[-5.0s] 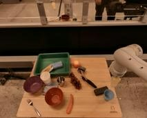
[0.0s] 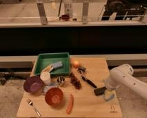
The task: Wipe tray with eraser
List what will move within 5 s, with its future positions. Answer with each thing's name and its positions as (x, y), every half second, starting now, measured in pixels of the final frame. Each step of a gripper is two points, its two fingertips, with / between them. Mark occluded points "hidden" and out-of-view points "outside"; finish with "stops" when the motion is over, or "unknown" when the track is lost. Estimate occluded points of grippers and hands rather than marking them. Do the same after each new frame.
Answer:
blue cup: (109, 95) (109, 95) (108, 95) (106, 95) (105, 95) (105, 95) (106, 96) (106, 96) (108, 96) (110, 96) (111, 96)
robot's right gripper: (106, 97)/(101, 81) (106, 98)/(101, 82) (112, 105)/(108, 88) (108, 105)/(104, 88) (105, 103)/(102, 86) (101, 101)/(98, 85) (96, 100)/(93, 84) (94, 100)/(91, 84) (97, 99)/(96, 83) (100, 98)/(100, 83) (101, 97)/(100, 84)

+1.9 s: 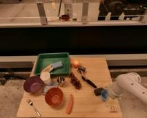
black eraser: (101, 91) (101, 91) (101, 91) (101, 91) (101, 91) (101, 91) (101, 91) (101, 92) (100, 92) (96, 89) (92, 86)
blue cup: (105, 95) (105, 95) (106, 96) (106, 96) (107, 96) (109, 96) (111, 96) (112, 97) stops
robot's right gripper: (106, 103)/(102, 86) (102, 102)/(99, 85) (97, 101)/(94, 84) (94, 100)/(91, 84) (96, 99)/(95, 83) (100, 98)/(100, 83) (101, 98)/(100, 84) (101, 93)/(100, 88) (101, 91)/(101, 90) (101, 86)/(101, 85) (98, 75)/(98, 74)

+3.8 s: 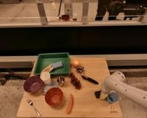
black eraser: (102, 94) (98, 91) (94, 88) (90, 84) (86, 81) (83, 78) (79, 75) (75, 72) (71, 69) (69, 67) (68, 66)
robot's right gripper: (101, 91)/(101, 90) (101, 89)/(100, 88) (101, 80)/(100, 79) (96, 73)/(95, 71) (87, 71)/(87, 70) (82, 69)/(81, 68) (76, 66)/(76, 65) (72, 66)/(72, 65) (69, 66)/(69, 65) (67, 65)/(67, 64) (66, 64)/(65, 64)

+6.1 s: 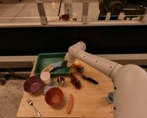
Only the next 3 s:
black eraser: (66, 63) (67, 62) (66, 61) (65, 60) (64, 61) (62, 62) (61, 63)
robot's right gripper: (66, 61)/(66, 60) (66, 60)/(66, 59) (65, 59)/(64, 58) (64, 58)/(63, 57) (62, 59)/(62, 59) (61, 60)/(60, 60) (60, 62)/(59, 62)

